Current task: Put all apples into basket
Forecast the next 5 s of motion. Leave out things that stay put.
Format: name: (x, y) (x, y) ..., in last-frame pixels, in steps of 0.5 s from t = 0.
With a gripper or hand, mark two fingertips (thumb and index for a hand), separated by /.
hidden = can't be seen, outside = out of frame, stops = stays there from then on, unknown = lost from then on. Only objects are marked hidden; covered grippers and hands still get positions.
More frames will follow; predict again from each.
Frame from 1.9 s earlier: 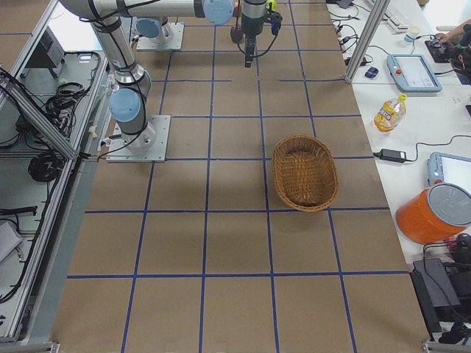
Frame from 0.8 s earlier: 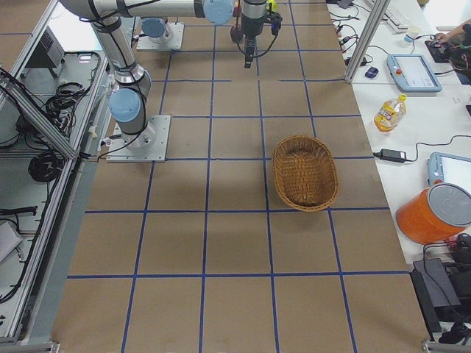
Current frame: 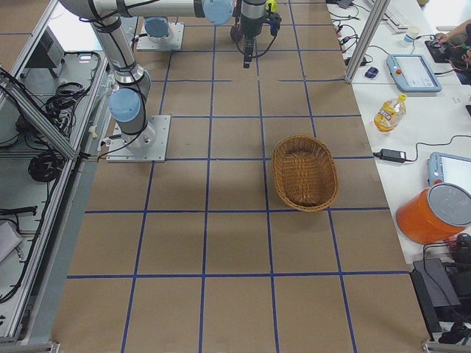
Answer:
dark purple apple: (237, 34) (238, 33) (238, 32) (245, 43) (252, 57) (259, 71) (259, 75) stops
robot's left gripper: (239, 10)/(237, 19) (235, 22)/(234, 32) (237, 26)/(236, 33) (245, 24)/(247, 31) (250, 45)/(256, 51) (254, 65)/(260, 71) (254, 60)/(262, 67) (258, 27)/(264, 36) outside/(248, 9) outside/(237, 2) outside/(231, 4)

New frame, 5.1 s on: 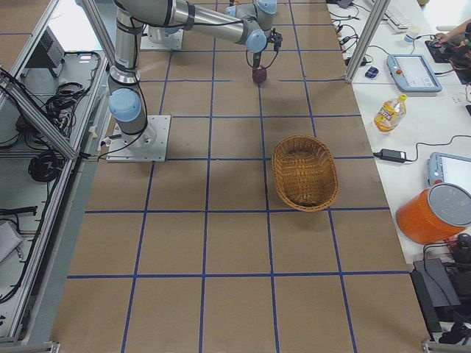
dark purple apple: (259, 75) (259, 75) (259, 75) (262, 70) (273, 85) (287, 109) (299, 134) (304, 164) (306, 185) (302, 188) (296, 188)
red apple: hidden hidden (236, 9) (241, 7) (247, 20) (254, 39) (260, 56) (258, 67) (258, 74) stops
robot's left gripper: outside/(231, 5) (237, 2)/(235, 10) (238, 4)/(236, 11) (243, 1)/(241, 9) (248, 7)/(250, 15) (255, 29)/(261, 36) (257, 61)/(265, 68) (252, 65)/(260, 75) (254, 27)/(259, 38) outside/(253, 1) outside
robot's right gripper: (255, 58)/(254, 71) (258, 62)/(256, 75) (258, 65)/(257, 78) (258, 64)/(257, 75) (277, 62)/(275, 74) (292, 90)/(292, 103) (295, 127)/(298, 141) (300, 159)/(304, 173) (304, 178)/(308, 192) (302, 176)/(307, 194) (296, 134)/(301, 152)

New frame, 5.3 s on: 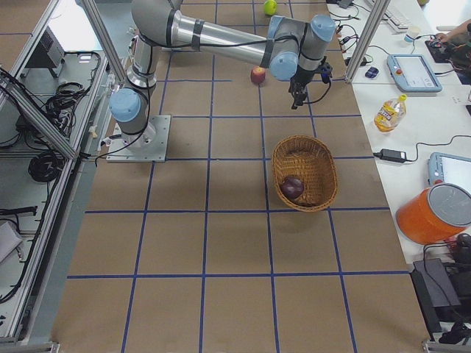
red apple: (258, 74) (258, 74) (258, 75) (258, 76) (258, 76) (258, 76) (260, 76) (272, 80) (283, 86) (290, 122) (296, 154)
green apple: (270, 7) hidden (270, 7) (271, 7) (272, 7) (271, 7) (269, 8) (262, 16) (255, 24) (255, 48) (256, 70)
robot's left gripper: outside outside outside/(260, 5) (272, 1)/(263, 9) outside/(267, 9) (278, 0)/(270, 9) (276, 1)/(269, 9) (267, 3)/(264, 9) (257, 22)/(258, 28) (255, 51)/(259, 57) (257, 64)/(262, 70)
robot's right gripper: (291, 93)/(294, 109) (277, 64)/(278, 78) (266, 61)/(264, 75) (260, 61)/(257, 75) (259, 62)/(257, 76) (258, 65)/(256, 79) (259, 68)/(257, 79) (269, 61)/(267, 72) (285, 78)/(282, 91) (290, 121)/(290, 135) (295, 148)/(299, 161)

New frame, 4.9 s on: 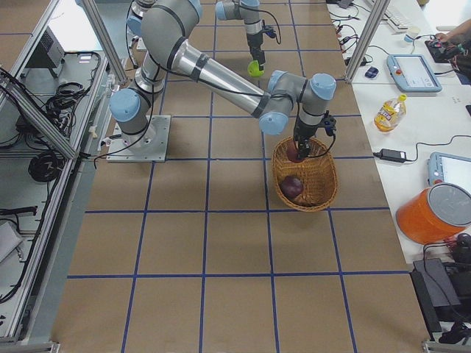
red apple: (296, 152) (297, 165) (297, 170) stops
green apple: (255, 69) (260, 79) (262, 81) stops
robot's left gripper: (257, 63)/(262, 69) (257, 63)/(263, 69) (257, 44)/(262, 51) (246, 4)/(246, 14) outside outside outside stops
robot's right gripper: (295, 145)/(298, 159) (295, 158)/(299, 172) (296, 159)/(299, 175) (297, 136)/(302, 153) (291, 88)/(292, 102) (275, 65)/(277, 79) (265, 64)/(268, 77) (262, 69)/(265, 82) (264, 72)/(267, 85) (263, 75)/(266, 88) (261, 78)/(264, 90)

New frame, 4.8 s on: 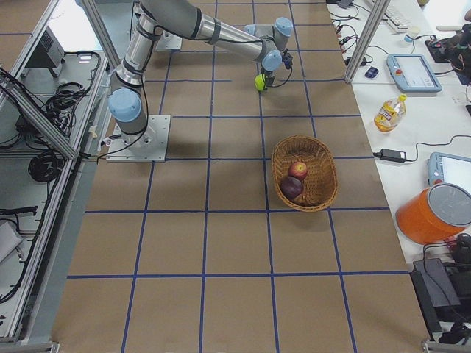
green apple: (262, 82) (269, 77) (277, 83) (286, 108) (295, 133) (297, 146) (295, 151) (293, 152) stops
human hand: outside outside outside outside (450, 29)/(445, 29) (444, 28)/(439, 26) (434, 27)/(428, 21) (431, 26)/(425, 19) (424, 21)/(418, 15) (401, 9)/(393, 3) (400, 8)/(392, 3)
robot's right gripper: (262, 77)/(264, 89) (265, 76)/(267, 87) (280, 69)/(282, 82) (293, 86)/(297, 101) (296, 126)/(302, 142) (296, 142)/(301, 159) (296, 142)/(301, 160) (294, 118)/(299, 137) (278, 67)/(282, 84) (256, 52)/(257, 67) (250, 48)/(251, 64)

